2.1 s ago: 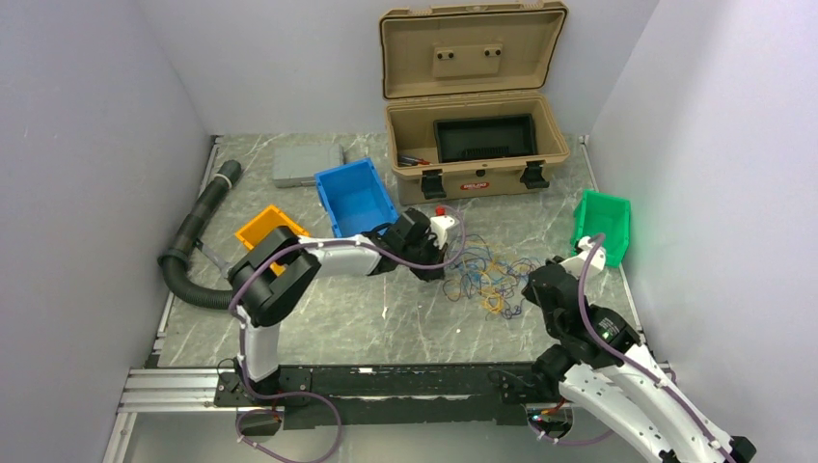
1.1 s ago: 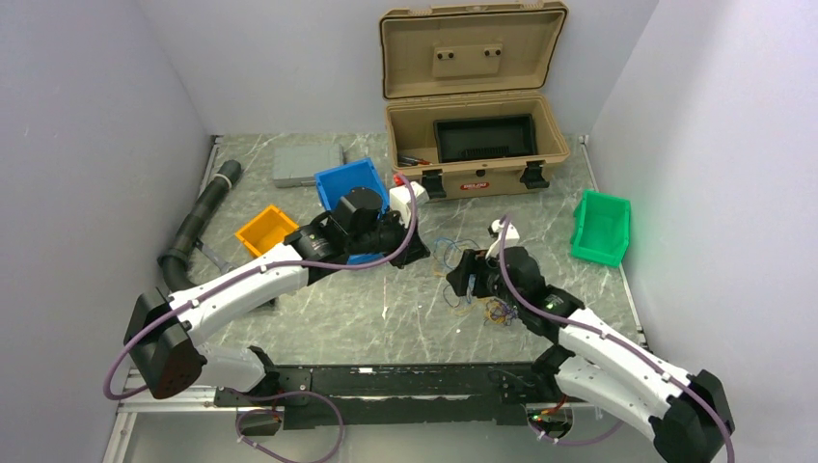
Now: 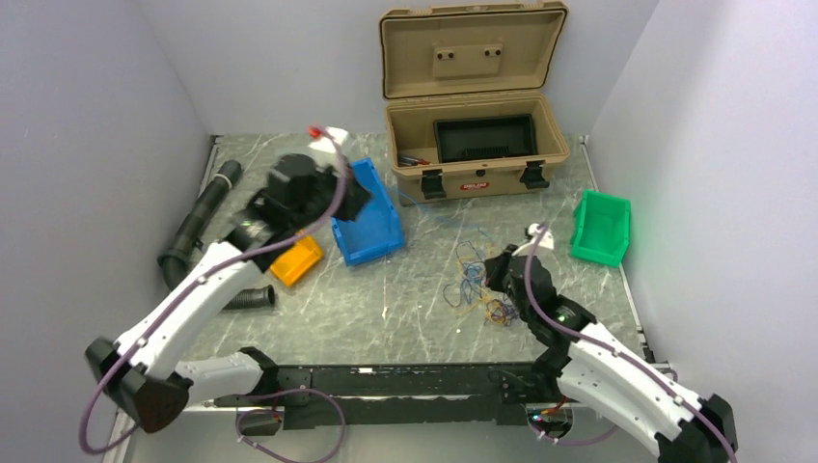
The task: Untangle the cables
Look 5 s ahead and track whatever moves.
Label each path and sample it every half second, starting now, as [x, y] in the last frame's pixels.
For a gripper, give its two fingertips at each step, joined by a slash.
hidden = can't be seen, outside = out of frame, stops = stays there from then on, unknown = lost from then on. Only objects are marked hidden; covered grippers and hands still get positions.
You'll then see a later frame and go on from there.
thin blue cable: [440, 230] [439, 235] [421, 234] [416, 231] [411, 220] [410, 200] [411, 214] [414, 240] [414, 244] [412, 246] [408, 241]
thin blue cable: [473, 280] [483, 279] [465, 282] [465, 283] [461, 279] [441, 257] [428, 263] [423, 269] [422, 269] stops
thin orange cable: [483, 289] [497, 289] [481, 295] [484, 300] [478, 292] [450, 258] [439, 258] [437, 265] [436, 266] [434, 265] [427, 261]
thin dark purple cable: [492, 304] [495, 303] [493, 306] [493, 306] [487, 300] [459, 274] [449, 267] [449, 269] [449, 269] [446, 270] [440, 271]
robot's left gripper: [373, 196]/[373, 196] [301, 189]/[301, 189] [341, 204]/[341, 204] [317, 198]/[317, 198] [309, 199]/[309, 199] [349, 226]/[349, 226] [367, 222]/[383, 235] [394, 222]/[412, 238] [424, 214]/[424, 214] [416, 205]/[416, 205] [415, 204]/[415, 204]
robot's right gripper: [488, 260]/[489, 260] [545, 276]/[545, 276] [475, 261]/[507, 266] [431, 246]/[462, 232] [450, 220]/[450, 220] [460, 149]/[461, 149] [420, 193]/[420, 193] [404, 196]/[405, 196] [400, 194]/[400, 193] [427, 227]/[450, 222] [421, 250]/[448, 240]

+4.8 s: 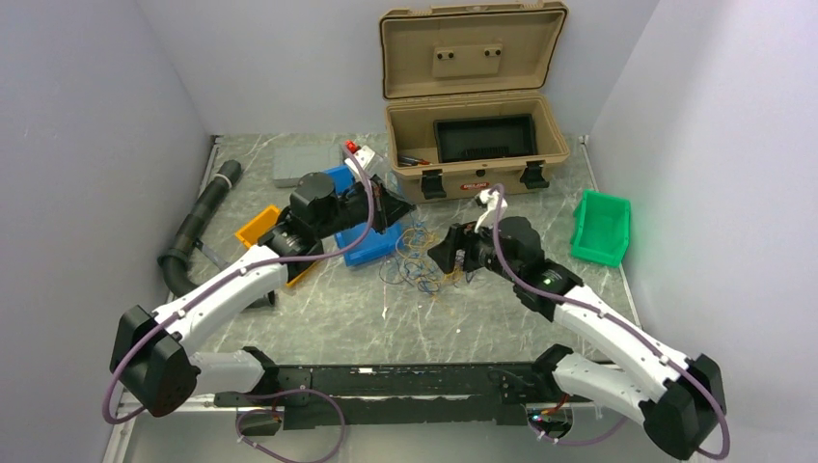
thin blue cable: [410, 243] [404, 235] [351, 218] [385, 227] [402, 230] [408, 214] [372, 230] [368, 225] [366, 222] [367, 221] [372, 247]
thin blue cable: [417, 270] [414, 267] [366, 264] [387, 262] [402, 270] [447, 270] [524, 284] [524, 286] stops
thin orange cable: [429, 262] [423, 257] [373, 252] [393, 254] [406, 280] [441, 271] [500, 279] stops
thin dark purple cable: [442, 271] [436, 271] [382, 267] [385, 271] [414, 305] [431, 298] [480, 293] stops
robot's left gripper: [415, 205]/[415, 205] [408, 201]/[408, 201] [357, 184]/[357, 184] [401, 203]/[401, 203] [427, 206]/[427, 206] [361, 178]/[361, 178] [331, 189]/[331, 189] [362, 181]/[362, 181] [366, 181]/[366, 181] [371, 182]/[371, 182] [374, 197]/[374, 197]
robot's right gripper: [429, 251]/[455, 243] [424, 250]/[428, 249] [487, 248]/[508, 256] [415, 264]/[437, 245] [399, 260]/[408, 244] [471, 243]/[471, 243] [532, 256]/[537, 260] [435, 243]/[464, 233] [388, 241]/[406, 221] [407, 218]/[407, 218] [413, 234]/[436, 216]

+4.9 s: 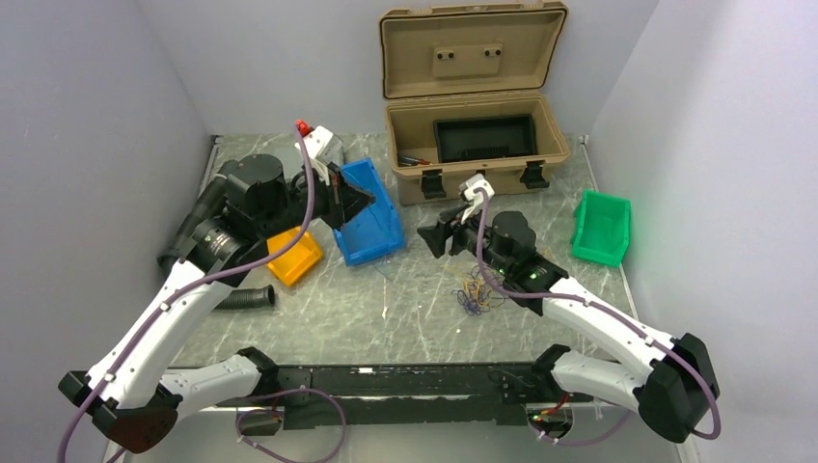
thin blue cable: [373, 248] [366, 239] [358, 228] [338, 205] [298, 211] [287, 229] [281, 239] [279, 243] stops
robot's left gripper: [374, 197]/[374, 197] [373, 195]/[373, 195] [374, 189]/[374, 189] [342, 178]/[342, 178] [289, 170]/[289, 170] [260, 179]/[260, 179] [255, 191]/[255, 191] [261, 216]/[261, 216] [268, 227]/[268, 227] [279, 239]/[279, 239] [273, 240]/[285, 234]
robot's right gripper: [417, 230]/[438, 215] [385, 269]/[399, 245] [366, 259]/[375, 241] [359, 247]/[359, 247] [312, 226]/[312, 225] [292, 226]/[293, 225] [285, 234]/[286, 234] [277, 248]/[286, 239] [282, 243]/[301, 225] [311, 223]/[331, 202] [371, 205]/[395, 185]

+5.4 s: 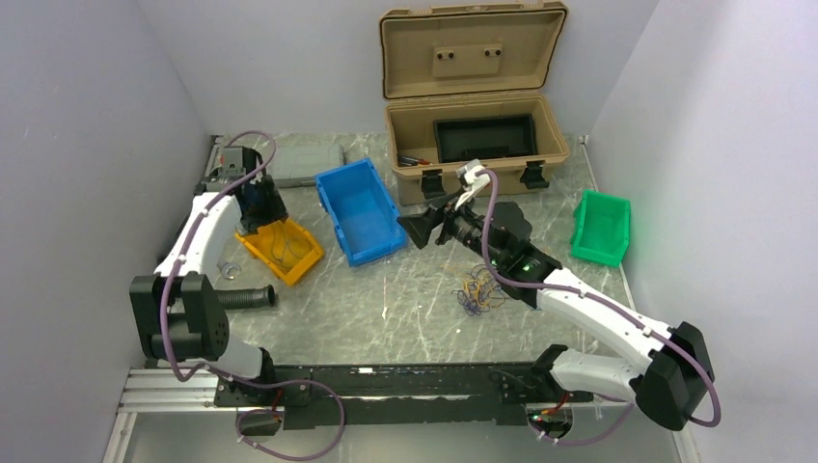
thin dark purple cable: [477, 295] [477, 295] [477, 295] [477, 295] [477, 295] [477, 295] [477, 295] [477, 291] [481, 286] [472, 280] [461, 276]
robot's left gripper: [258, 231]/[283, 221] [323, 217]/[357, 219] [340, 248]/[370, 260] [350, 267]/[377, 286] [384, 281]/[408, 305] [403, 282]/[426, 309] [408, 282]/[430, 309] [430, 292]/[456, 311] [464, 305]/[486, 320] [448, 301]/[448, 301] [418, 289]/[418, 289]
robot's right gripper: [399, 217]/[424, 201] [462, 223]/[497, 227] [498, 257]/[532, 275] [499, 272]/[530, 290] [489, 273]/[511, 284] [489, 271]/[503, 278] [497, 271]/[497, 271] [499, 255]/[499, 255] [505, 255]/[505, 255] [542, 230]/[543, 230] [560, 225]/[560, 226]

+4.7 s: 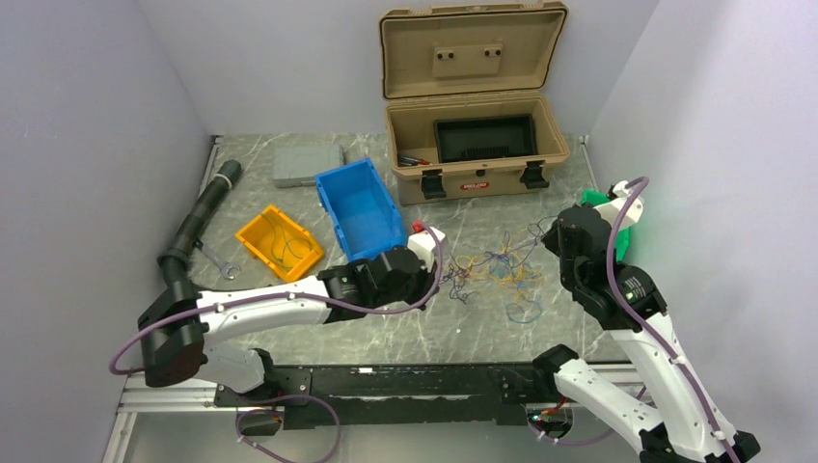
thin blue cable: [514, 288] [507, 292] [491, 303] [492, 300] [493, 298] [493, 301] [477, 308] [444, 323] [473, 296] [498, 292] [507, 288]
thin orange cable: [489, 270] [487, 276] [474, 284] [478, 284] [487, 285] [479, 284] [451, 293] [423, 291] [461, 269] [483, 275] [481, 285]
thin dark purple cable: [468, 276] [454, 275] [464, 276] [468, 281] [474, 279] [453, 288] [410, 285] [390, 274] [376, 247] [382, 252] [375, 255]
robot's left gripper: [437, 287]/[437, 287] [399, 276]/[399, 276] [361, 269]/[392, 282] [399, 282]/[426, 299] [437, 298]/[462, 308] [426, 299]/[426, 299] [373, 262]/[373, 262] [374, 254]/[374, 254] [337, 224]/[337, 224] [271, 218]/[271, 218] [306, 219]/[306, 219]
robot's right gripper: [559, 222]/[559, 222] [563, 226]/[563, 226] [566, 197]/[567, 197] [547, 192]/[547, 192] [544, 201]/[544, 202] [546, 230]/[547, 230] [476, 271]/[509, 280] [412, 307]/[439, 291] [454, 285]/[455, 285] [512, 270]/[515, 272] [447, 269]/[478, 264]

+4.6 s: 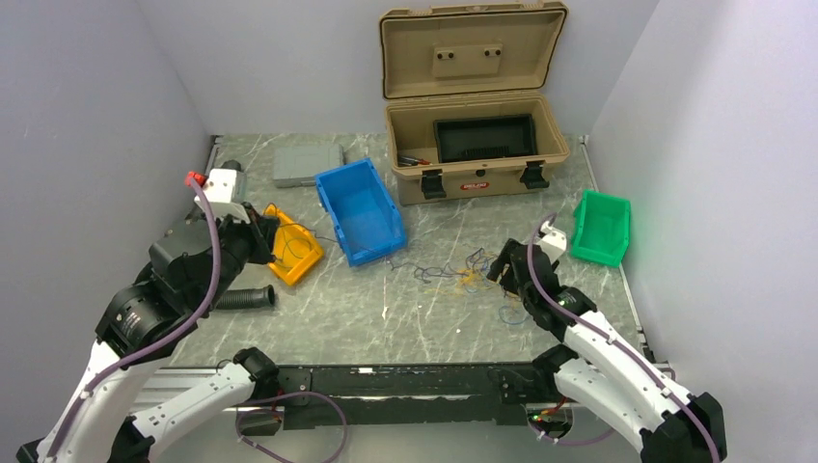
thin blue cable: [504, 294] [508, 285] [513, 276] [514, 275] [511, 287] [508, 299] stops
thin orange cable: [487, 280] [479, 287] [472, 293] stops
thin dark purple cable: [386, 257] [371, 255] [355, 252] [345, 249] [341, 253] [336, 256] [356, 293] [359, 274] [348, 284] [340, 295] [351, 304]
robot's left gripper: [279, 217]/[279, 217] [307, 219]/[307, 219] [289, 218]/[289, 218] [264, 215]/[264, 215] [210, 218]/[210, 218] [271, 209]/[271, 209] [346, 212]/[346, 212] [377, 243]/[377, 243] [357, 267]/[357, 267] [346, 285]/[354, 286] [333, 285]/[360, 287]
robot's right gripper: [495, 264]/[520, 275] [433, 275]/[463, 265] [412, 292]/[435, 268] [423, 287]/[431, 280] [495, 257]/[496, 258] [457, 259]/[485, 256] [425, 266]/[441, 244] [423, 276]/[437, 253] [396, 291]/[415, 270] [385, 294]/[405, 274] [385, 292]/[405, 271]

